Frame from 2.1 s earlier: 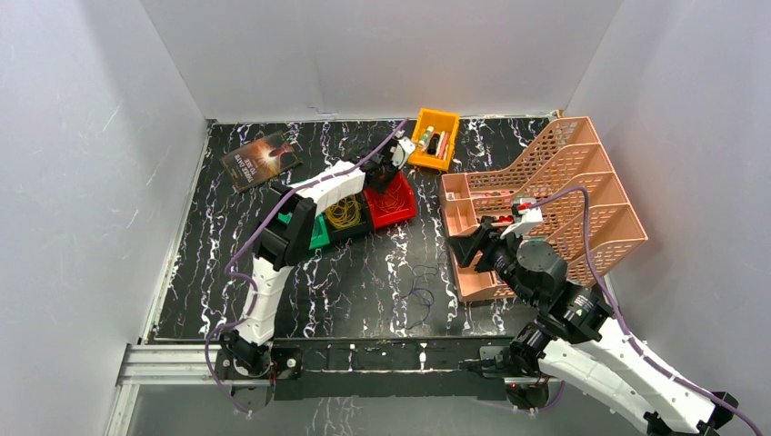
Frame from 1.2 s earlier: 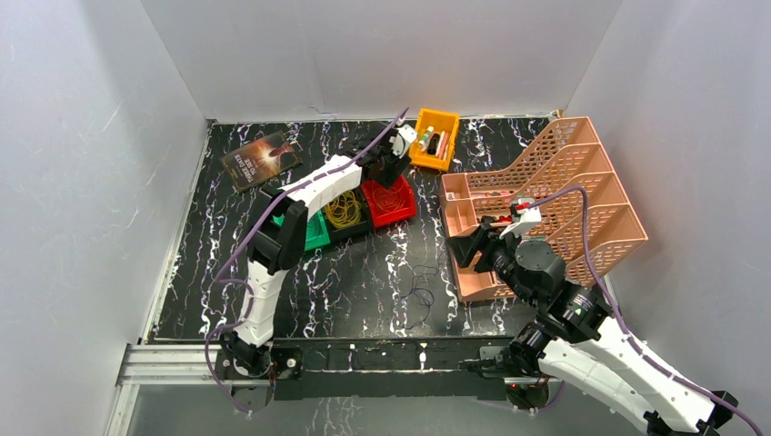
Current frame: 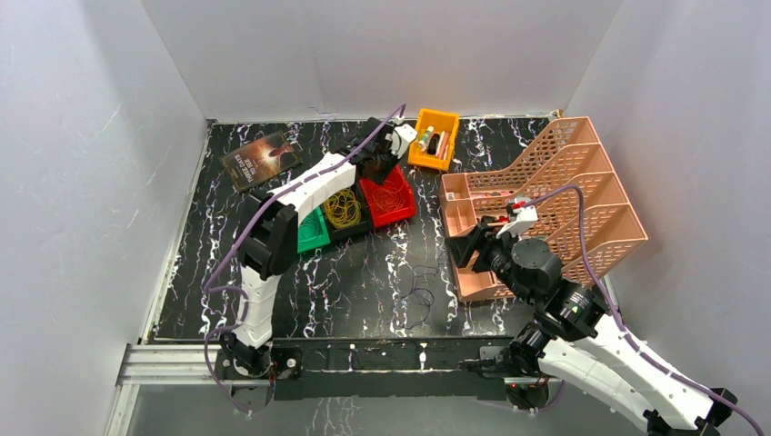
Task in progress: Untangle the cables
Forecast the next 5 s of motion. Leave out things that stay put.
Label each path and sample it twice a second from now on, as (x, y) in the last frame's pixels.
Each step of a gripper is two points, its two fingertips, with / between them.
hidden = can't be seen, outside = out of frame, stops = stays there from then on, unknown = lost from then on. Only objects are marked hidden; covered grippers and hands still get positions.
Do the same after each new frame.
robot's left gripper: (380, 172)/(383, 174) (375, 174)/(375, 174) (375, 181)/(375, 181) (372, 177)/(380, 184) (369, 157)/(385, 170) (354, 167)/(383, 184) (368, 245)/(398, 255) (396, 274)/(419, 284) (403, 271)/(418, 275) (410, 270)/(416, 272) (413, 267)/(413, 267)

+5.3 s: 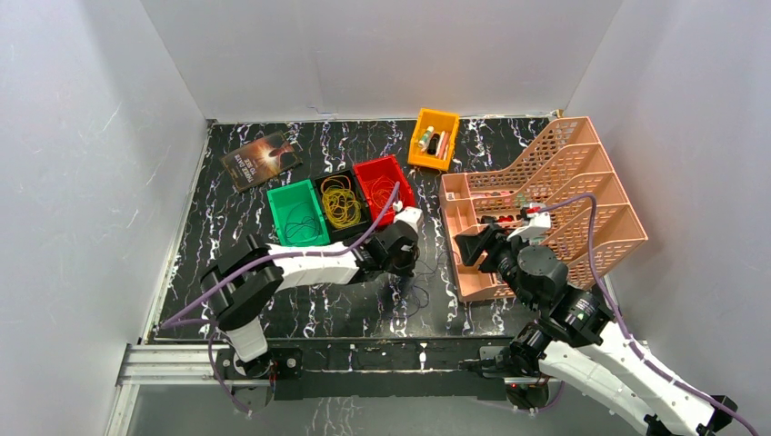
thin dark purple cable: (413, 290) (395, 269) (378, 256) (378, 254) (380, 252) (384, 244) (371, 210) (349, 161) (326, 134) (331, 195) (341, 244)
robot's left gripper: (413, 263)/(413, 263) (397, 233)/(397, 233) (391, 209)/(391, 209) (392, 209)/(392, 209) (396, 211)/(396, 211) (394, 195)/(394, 195) (368, 156)/(368, 156) (320, 114)/(320, 114) (286, 111)/(286, 111) (323, 179)/(323, 179) (304, 191)/(304, 191)
robot's right gripper: (456, 236)/(478, 237) (442, 240)/(464, 240) (420, 242)/(440, 239) (401, 228)/(418, 224) (395, 223)/(407, 221) (408, 225)/(412, 225) (412, 234)/(412, 234) (420, 257)/(420, 257) (415, 262)/(415, 262) (395, 248)/(395, 248) (373, 222)/(373, 222)

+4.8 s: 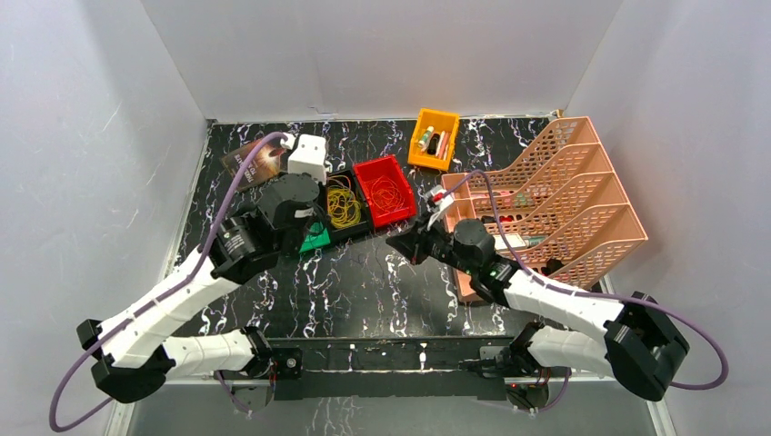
thin dark purple cable: (346, 247) (336, 240) (309, 224) (301, 217) (299, 216) (298, 217) (298, 222) (300, 226) stops
robot's left gripper: (321, 184)/(321, 184) (294, 189)/(294, 189) (287, 184)/(287, 184) (284, 195)/(284, 195) (284, 197)/(288, 195) (269, 191)/(279, 186) (248, 212)/(264, 205) (234, 222)/(253, 214) (232, 226)/(252, 217) (231, 229)/(254, 220) (229, 231)/(258, 220)
robot's right gripper: (388, 238)/(388, 238) (365, 215)/(365, 215) (328, 189)/(328, 189) (301, 169)/(301, 169) (287, 157)/(287, 157) (289, 153)/(289, 153) (282, 163)/(282, 163) (283, 202)/(283, 202) (294, 213)/(294, 213) (291, 223)/(297, 217) (291, 213)/(304, 202)

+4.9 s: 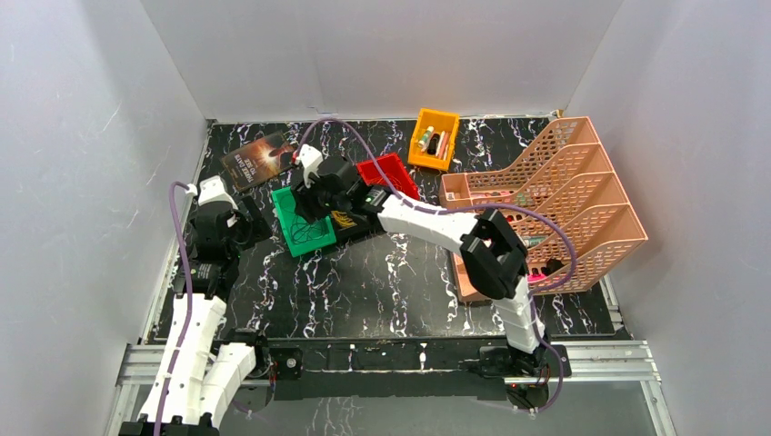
robot's left gripper: (231, 231)/(261, 220) (260, 233)/(284, 228) (295, 231)/(314, 233) (305, 226)/(316, 228) (309, 224)/(309, 224) (301, 217)/(301, 217) (296, 215)/(304, 216) (291, 200)/(309, 202) (299, 210)/(314, 211) (303, 227)/(310, 228) (304, 226)/(304, 226)
robot's right gripper: (295, 211)/(307, 199) (344, 232)/(358, 220) (394, 264)/(408, 256) (402, 274)/(416, 267) stops

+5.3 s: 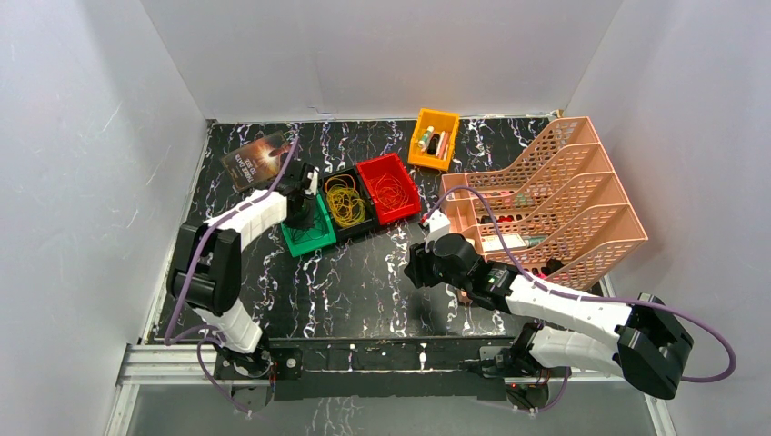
robot's left gripper: (303, 227)/(303, 227) (300, 225)/(302, 226) (296, 217)/(304, 218) (293, 209)/(308, 210) (297, 215)/(313, 215) (303, 228)/(315, 231) (310, 230)/(321, 233) (311, 234)/(317, 236) (311, 234)/(312, 234) stops

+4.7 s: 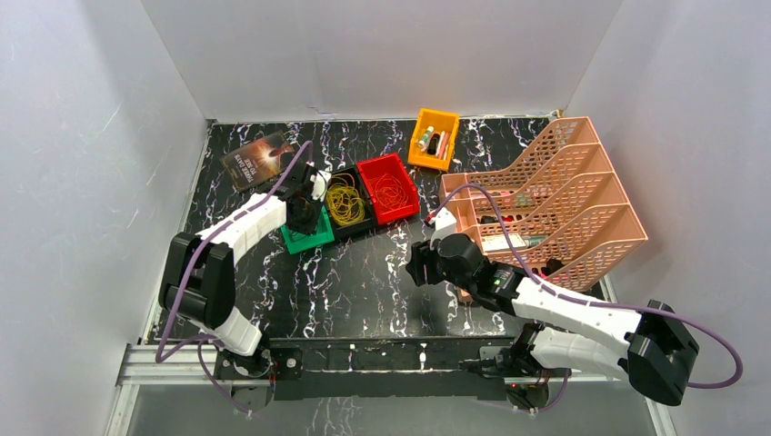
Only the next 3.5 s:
robot's left gripper: (308, 232)/(308, 232) (306, 234)/(307, 234) (299, 221)/(310, 224) (288, 204)/(314, 208) (283, 217)/(316, 218) (267, 220)/(302, 217) (262, 223)/(296, 218) unknown
robot's right gripper: (406, 266)/(426, 257) (407, 266)/(426, 257) (407, 265)/(426, 256) (425, 241)/(448, 234) (436, 240)/(468, 233) (442, 243)/(478, 236) (442, 240)/(479, 236) unknown

